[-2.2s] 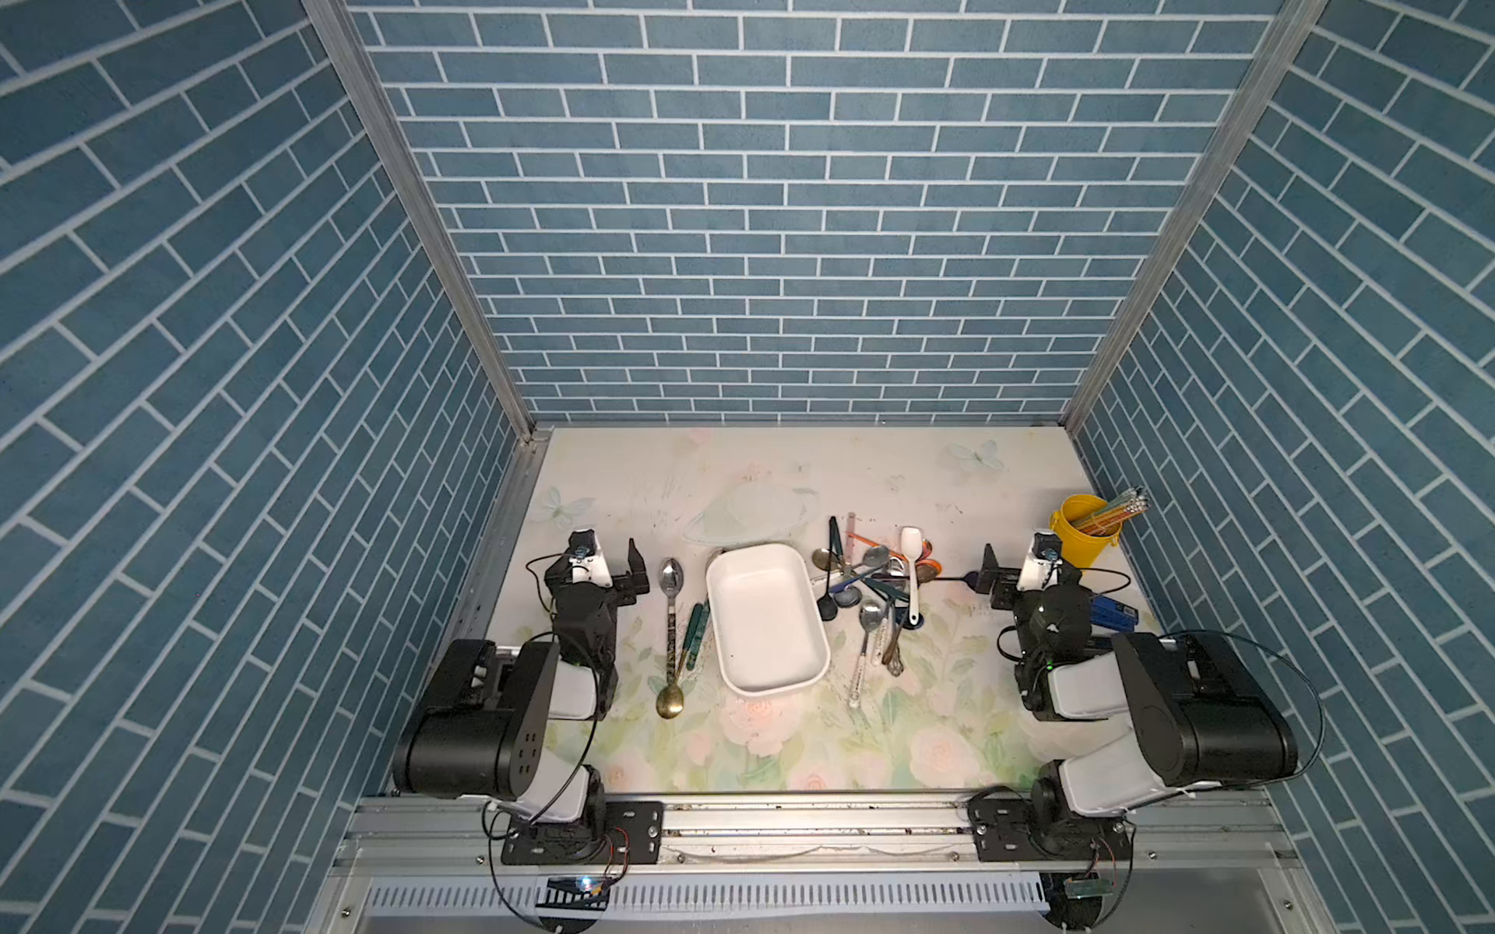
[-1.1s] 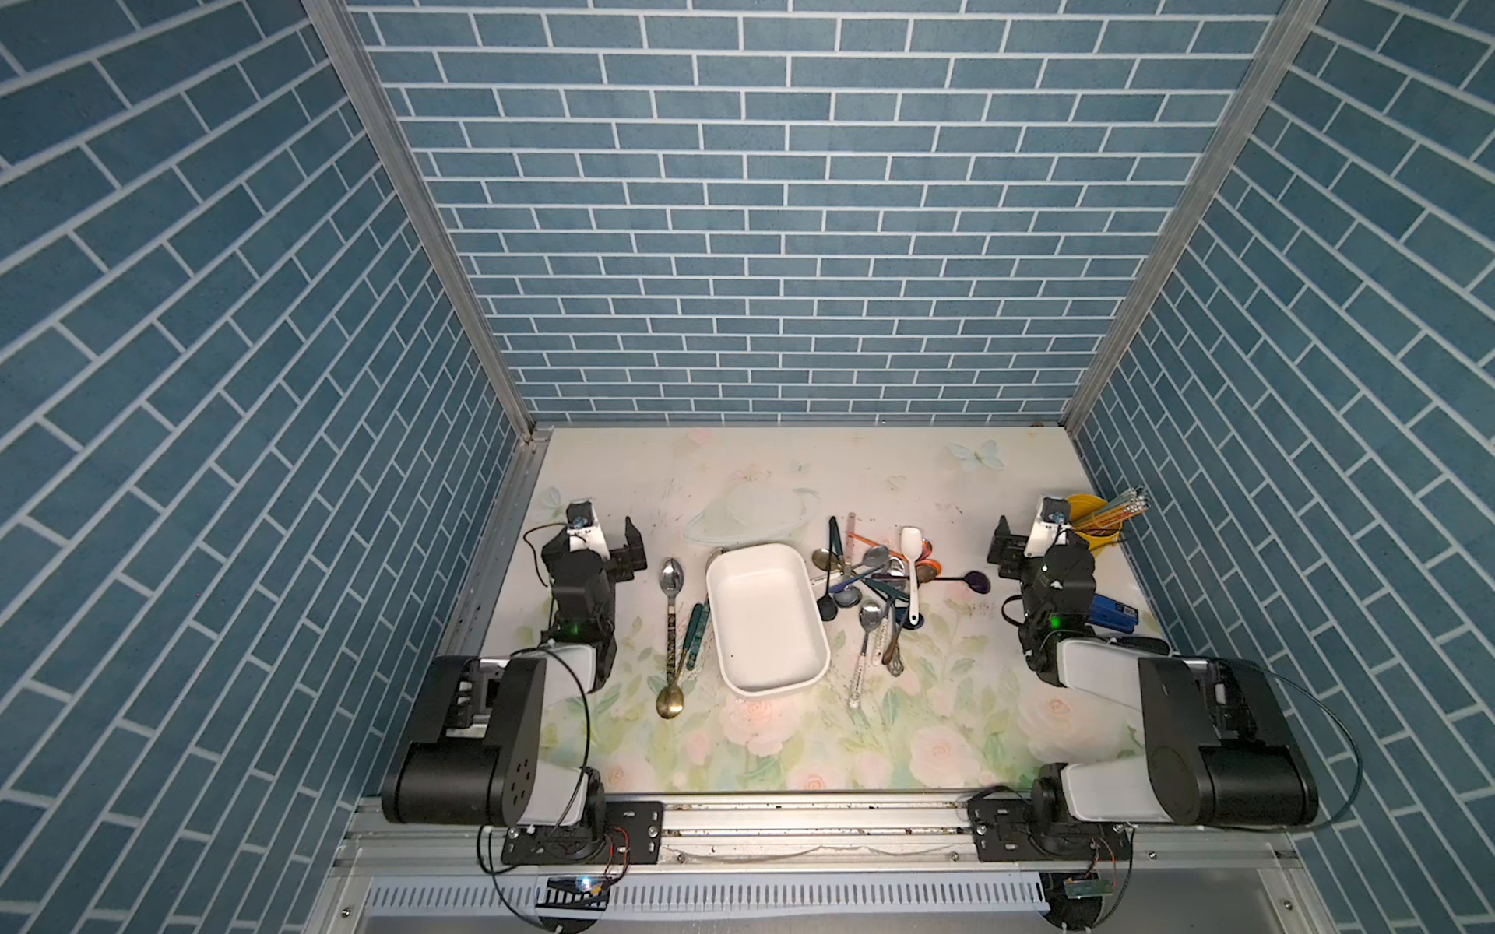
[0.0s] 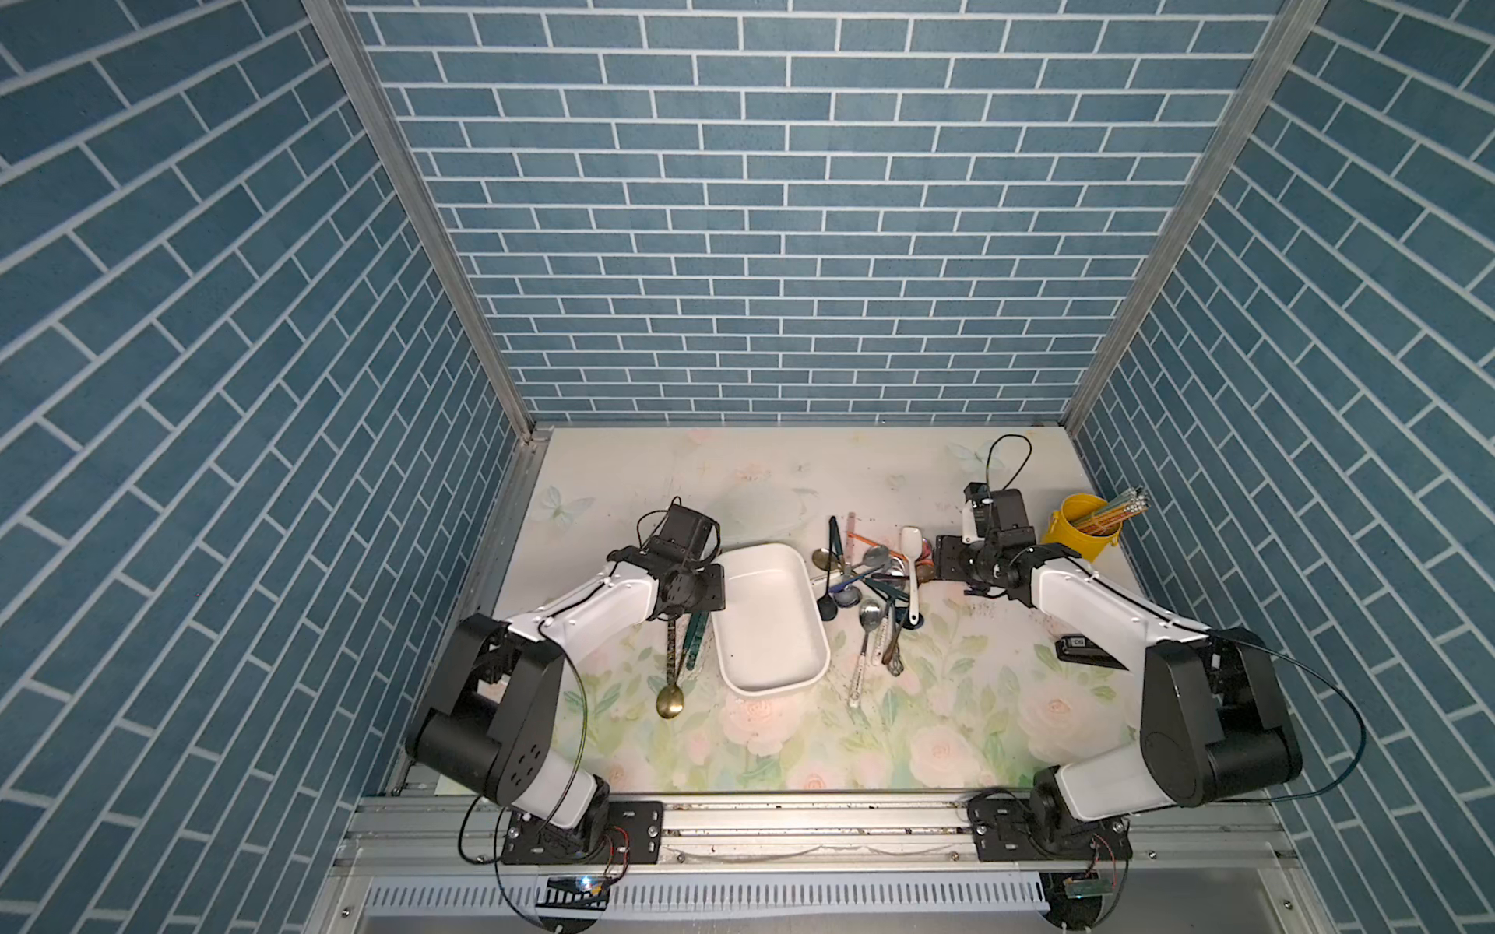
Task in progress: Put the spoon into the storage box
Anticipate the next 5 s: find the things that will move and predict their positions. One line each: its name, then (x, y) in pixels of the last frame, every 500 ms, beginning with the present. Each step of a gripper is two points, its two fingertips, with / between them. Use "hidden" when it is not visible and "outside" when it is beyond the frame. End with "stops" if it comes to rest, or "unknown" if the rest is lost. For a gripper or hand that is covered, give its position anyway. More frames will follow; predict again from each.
white storage box: (769, 619) (762, 616) (762, 597) (759, 588) (759, 588) (759, 588) (759, 588) (759, 588) (767, 591) (780, 595) (780, 595)
white spoon: (911, 570) (911, 570) (912, 571) (913, 574) (913, 574) (916, 576) (914, 561) (894, 533) (843, 540) (808, 569) (797, 591)
robot's left gripper: (694, 596)/(723, 593) (716, 579)/(723, 579) (719, 558)/(723, 558) (710, 554)/(723, 552) (700, 551)/(717, 549) (686, 559)/(704, 556) (675, 576)/(693, 573) (676, 602)/(693, 600) (703, 611)/(719, 610) (712, 614)/(728, 613) (673, 588)/(690, 585)
robot's right gripper: (934, 555)/(969, 558) (931, 570)/(959, 572) (914, 570)/(939, 570) (907, 564)/(927, 564) (903, 565)/(919, 565) (907, 570)/(914, 570) (909, 557)/(915, 556) (884, 515)/(890, 514) (819, 518)/(825, 516) (785, 559)/(790, 557) (787, 585)/(792, 584)

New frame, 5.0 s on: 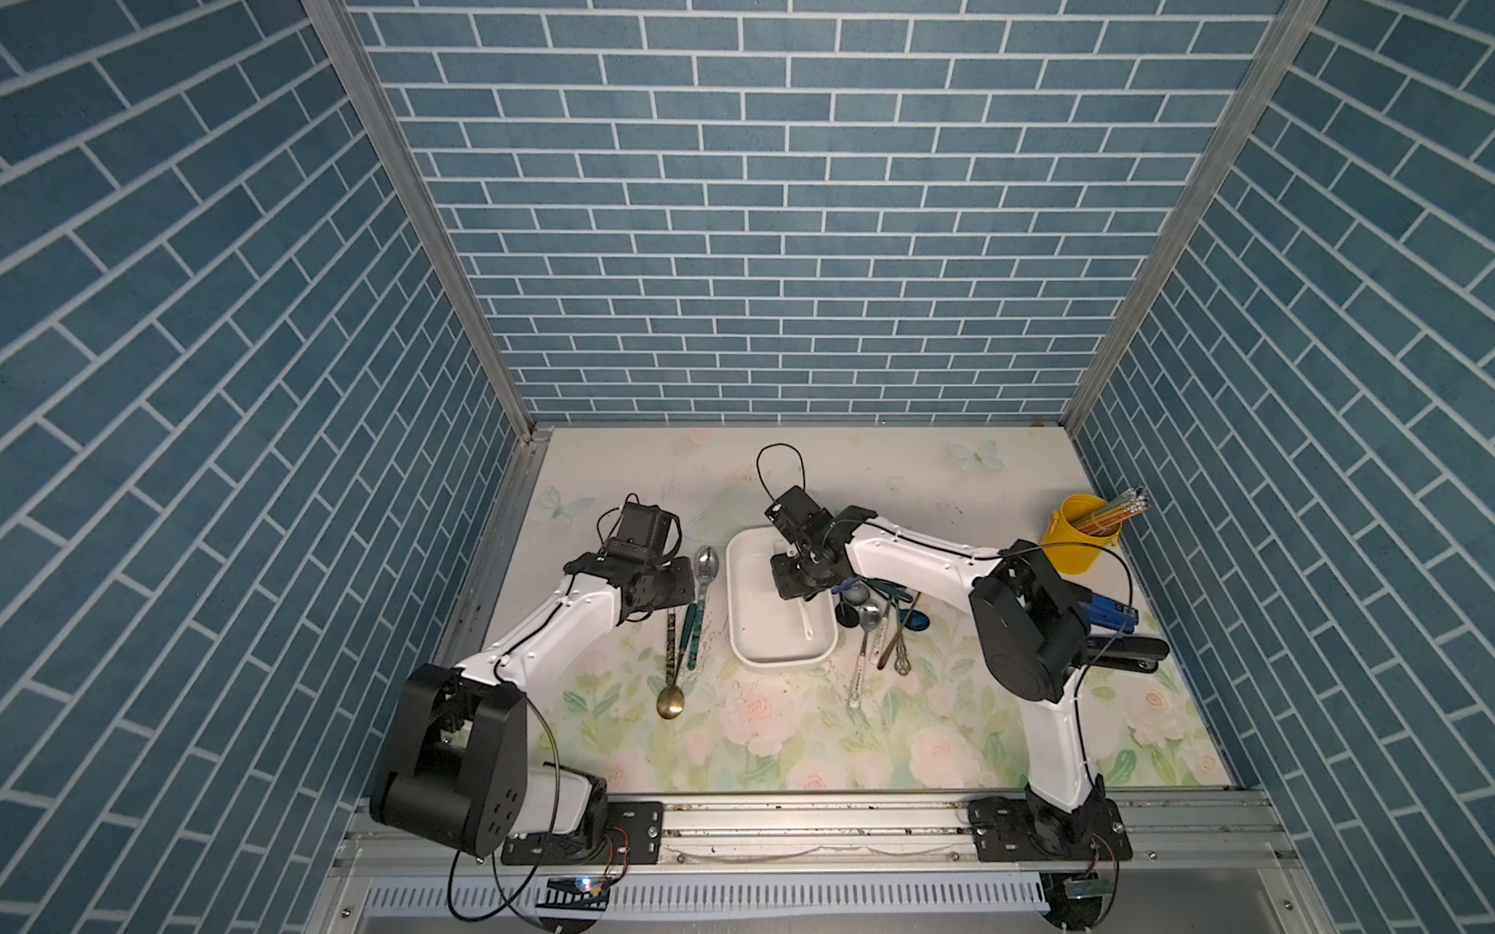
silver spoon with green handle: (701, 605) (701, 605) (701, 605) (701, 605) (701, 605) (701, 605) (698, 606) (698, 597) (722, 572) (756, 591) (754, 599)
robot's left gripper: (672, 588)/(690, 585) (651, 619)/(669, 615) (650, 631)/(668, 626) (661, 596)/(678, 593) (698, 589)/(715, 588) (696, 590)/(712, 590) (697, 590)/(704, 590) (696, 578)/(704, 578) (719, 542)/(726, 541) (754, 569)/(761, 568) (752, 593)/(759, 592)
robot's right gripper: (787, 585)/(792, 584) (785, 590)/(793, 589) (779, 588)/(796, 585) (784, 565)/(801, 562) (807, 566)/(823, 562) (819, 565)/(835, 562) (820, 565)/(834, 562) (824, 565)/(838, 562) (831, 559)/(845, 557) (841, 564)/(855, 562) (848, 560)/(861, 558)

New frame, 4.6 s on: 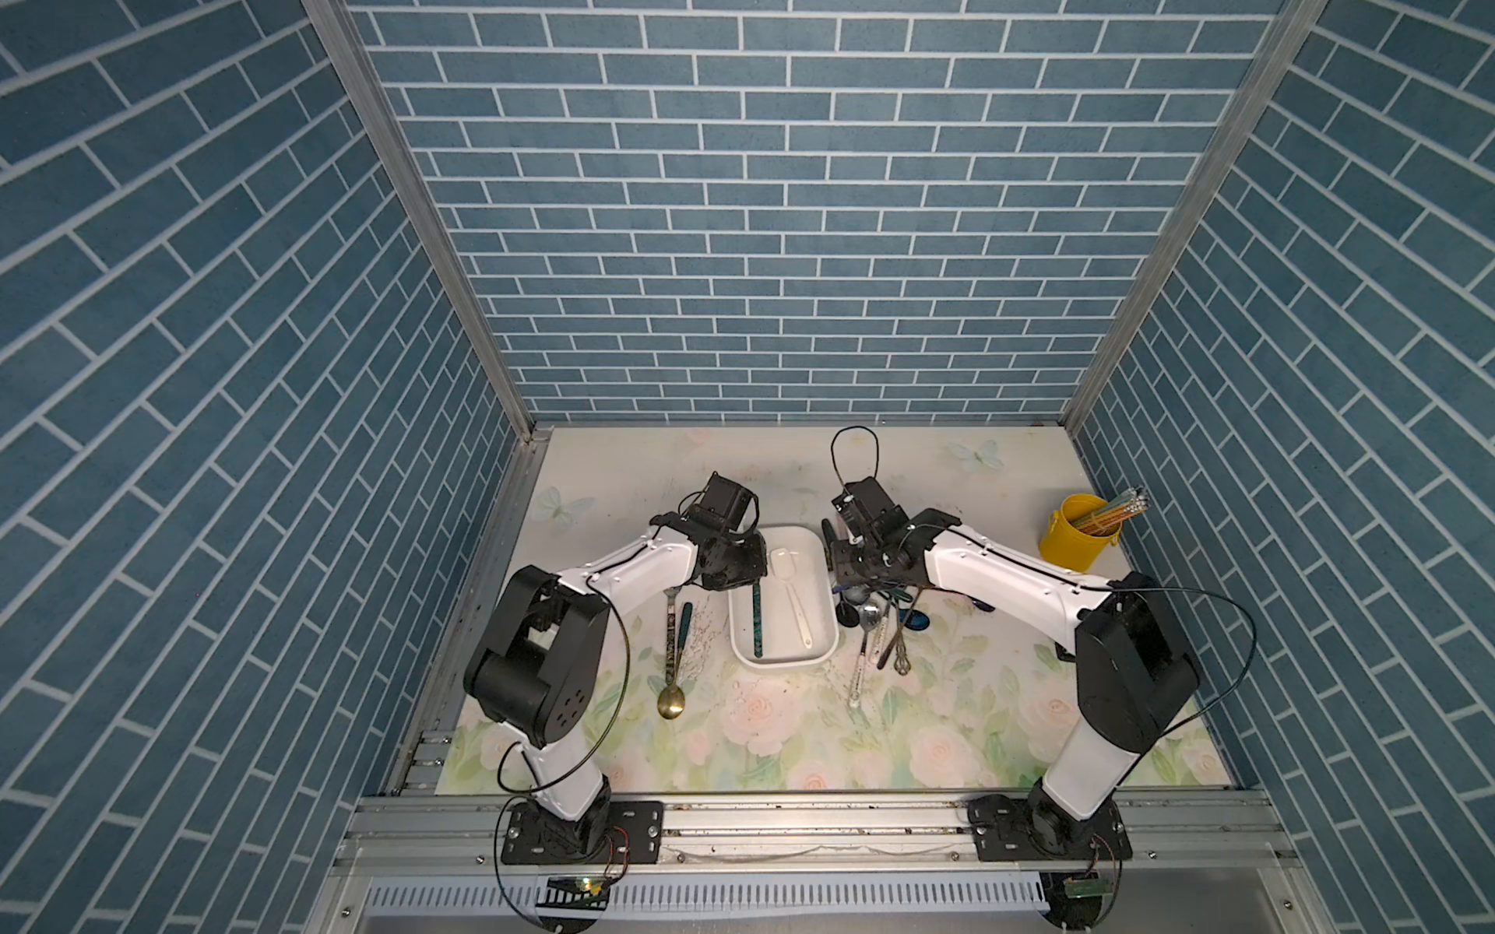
silver spoon with dark patterned handle: (670, 616) (670, 616) (670, 616) (670, 616) (670, 616) (670, 616) (670, 616) (665, 619) (664, 618) (685, 588) (733, 574)
robot's left gripper: (754, 574)/(761, 572) (750, 593)/(758, 592) (751, 592)/(759, 591) (756, 573)/(774, 571) (710, 549)/(737, 547) (647, 602)/(673, 597) (651, 614)/(674, 611) (654, 614)/(671, 611) (658, 612)/(666, 610) (677, 562)/(685, 560) (734, 554)/(742, 553)

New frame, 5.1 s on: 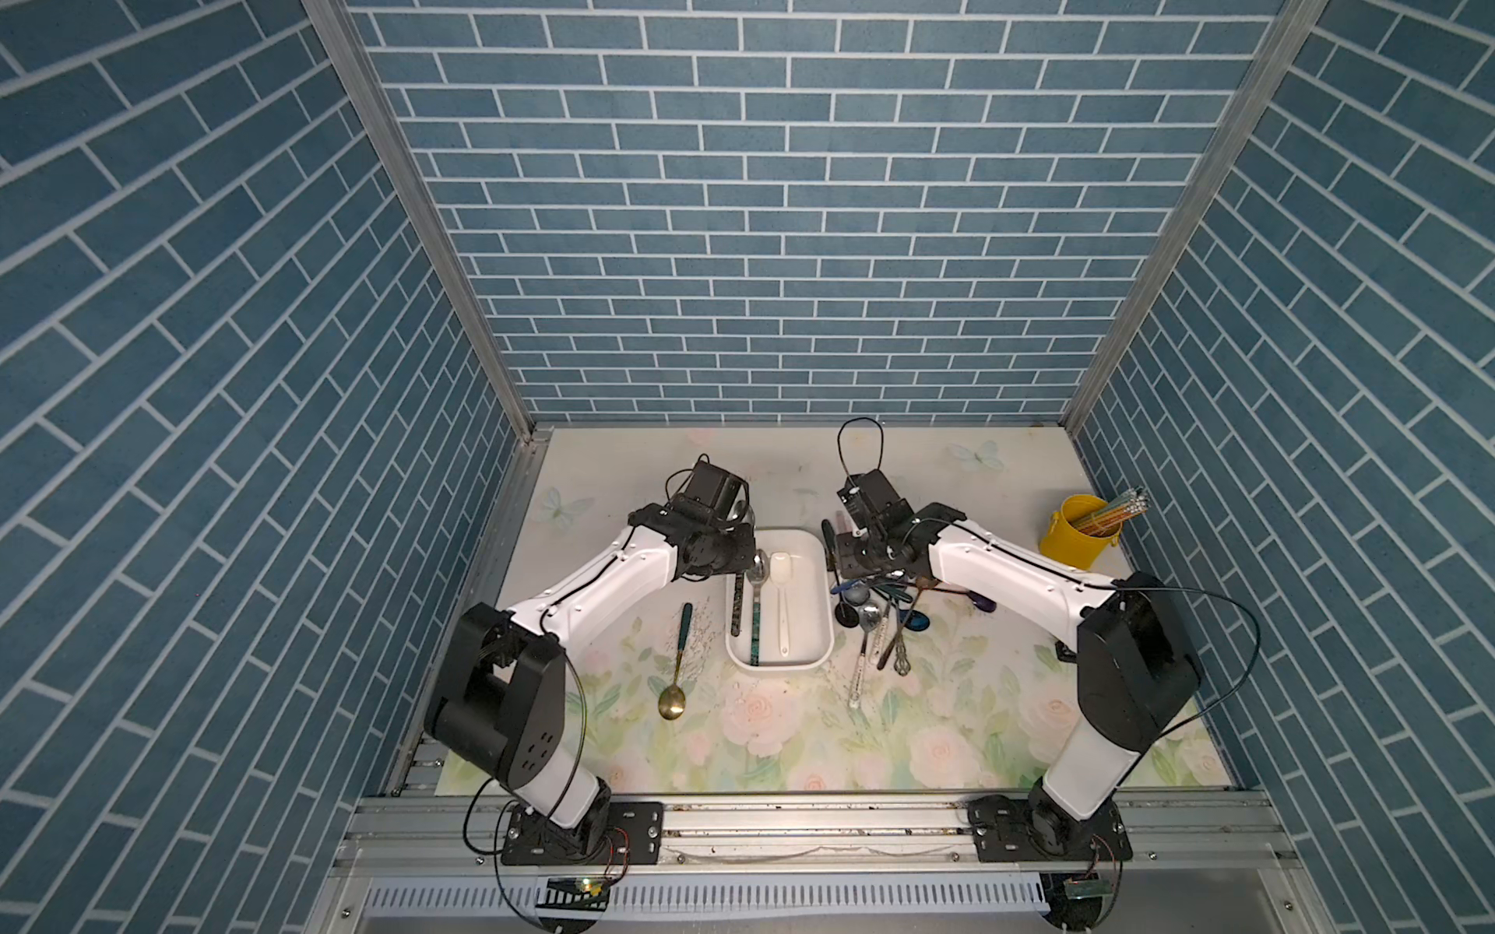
silver spoon with dark patterned handle: (740, 574) (755, 595) stops
gold spoon with teal handle: (677, 665) (677, 665) (677, 665) (677, 665) (677, 665) (677, 665) (673, 665) (677, 644) (691, 624) (726, 611) (768, 604)
robot's left gripper: (739, 555)/(747, 555) (759, 579)/(766, 578) (759, 591)/(767, 590) (739, 569)/(769, 567) (669, 607)/(703, 606) (667, 625)/(695, 625) (673, 634)/(686, 634) (679, 624)/(689, 624) (697, 580)/(706, 582) (745, 577)/(753, 582) (791, 579)/(798, 585)
robot's right gripper: (844, 557)/(860, 554) (854, 565)/(870, 562) (860, 575)/(876, 573) (857, 574)/(874, 571) (853, 566)/(870, 562) (856, 574)/(873, 569) (856, 575)/(873, 570) (859, 581)/(873, 573) (853, 581)/(863, 566) stops

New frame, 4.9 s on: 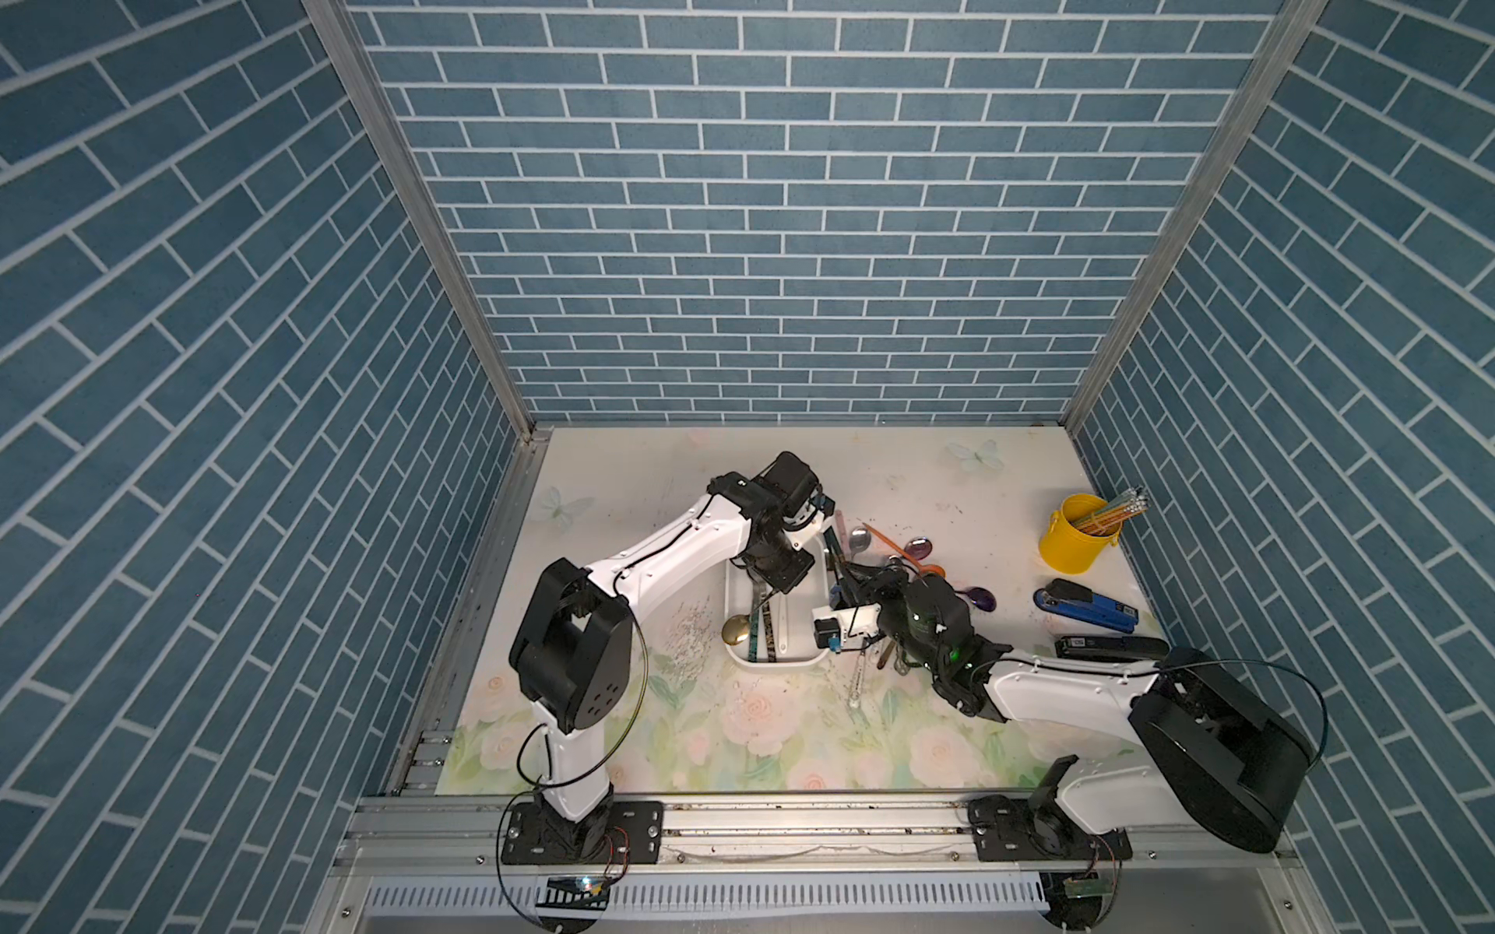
gold spoon with teal handle: (766, 602) (782, 616) (790, 620) (792, 621) (790, 602) (796, 607) (801, 614) (801, 614) (799, 615) stops
robot's left gripper: (787, 576)/(794, 582) (804, 592)/(811, 598) (815, 598)/(821, 605) (817, 597)/(825, 606) (809, 536)/(834, 555) (763, 569)/(790, 588) (792, 591)/(818, 605) (791, 599)/(816, 608) (786, 601)/(805, 610) (793, 603)/(799, 605) (793, 591)/(799, 596)
robot's right gripper: (842, 580)/(842, 566) (836, 575)/(835, 561) (828, 576)/(827, 568) (828, 577)/(827, 576) (827, 595)/(827, 594) (832, 586)/(832, 584) (859, 579)/(860, 575) (868, 581)/(869, 577) (867, 583)/(870, 575) (862, 589)/(865, 582) (846, 594)/(848, 579)

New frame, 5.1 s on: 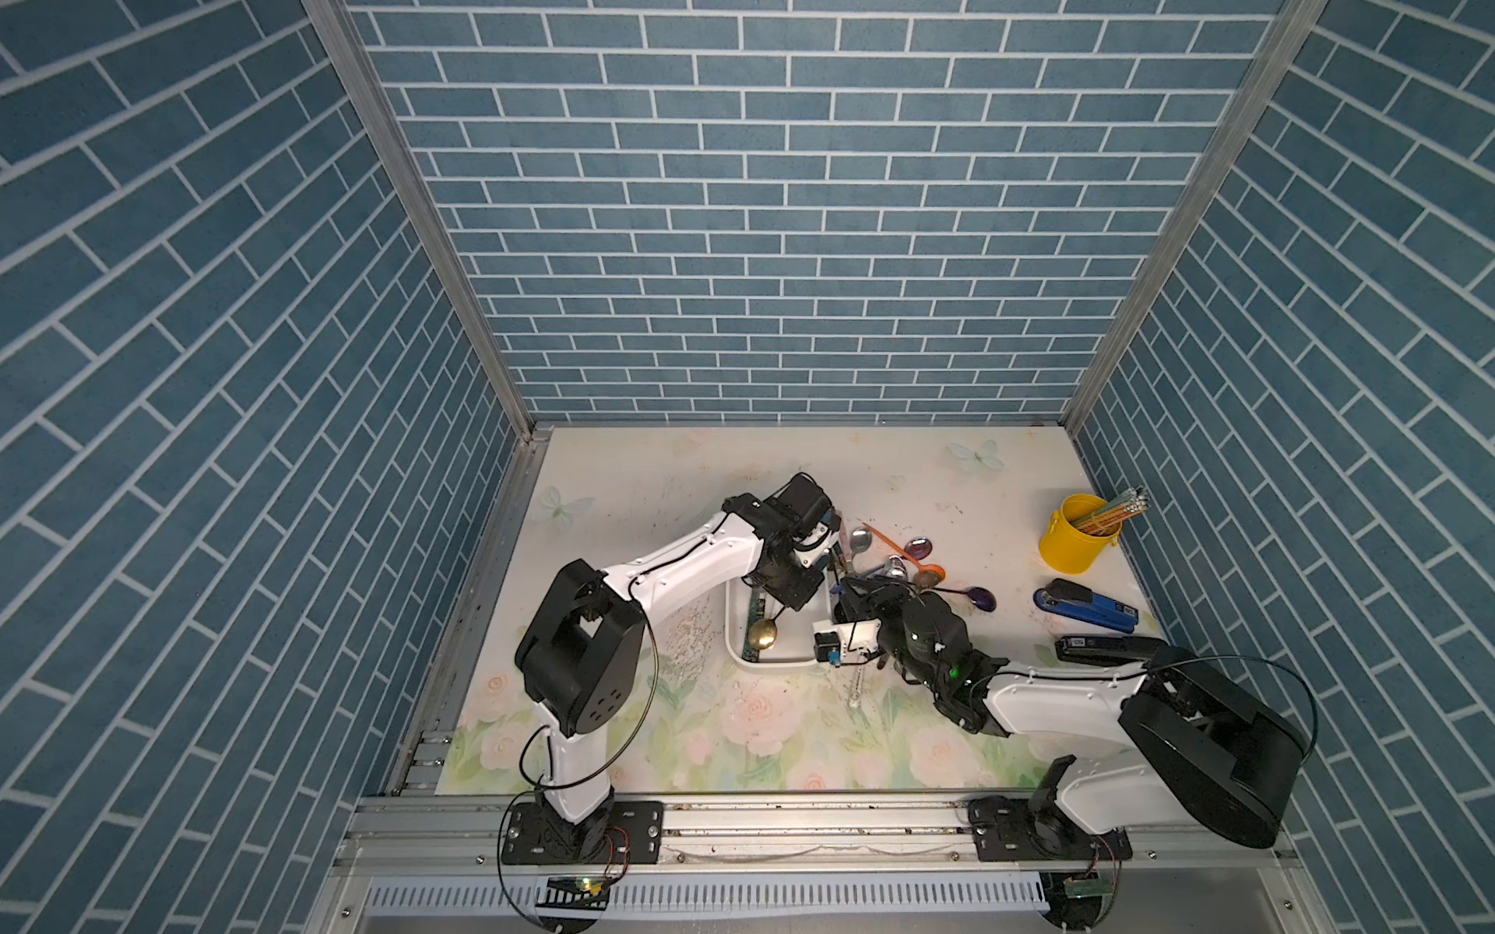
gold spoon with teal handle: (790, 605) (782, 619) (789, 619) (790, 622) (790, 626) (790, 626) (778, 584) (771, 564) (781, 570) (787, 591) (785, 599)
robot's left gripper: (795, 592)/(801, 597) (791, 607)/(796, 612) (797, 606)/(802, 611) (800, 611)/(806, 615) (799, 613)/(806, 620) (764, 551)/(788, 567) (669, 510)/(708, 514) (629, 527)/(668, 522) (638, 546)/(676, 541) (649, 555)/(686, 549) (679, 565)/(716, 565)
robot's right gripper: (843, 596)/(844, 580) (832, 594)/(832, 571) (831, 600)/(828, 573) (826, 592)/(822, 574) (823, 586)/(821, 579) (826, 589)/(824, 582) (813, 578)/(813, 569) (790, 591)/(796, 585) (790, 624)/(797, 622) (790, 640)/(798, 639) (788, 626)/(808, 624)

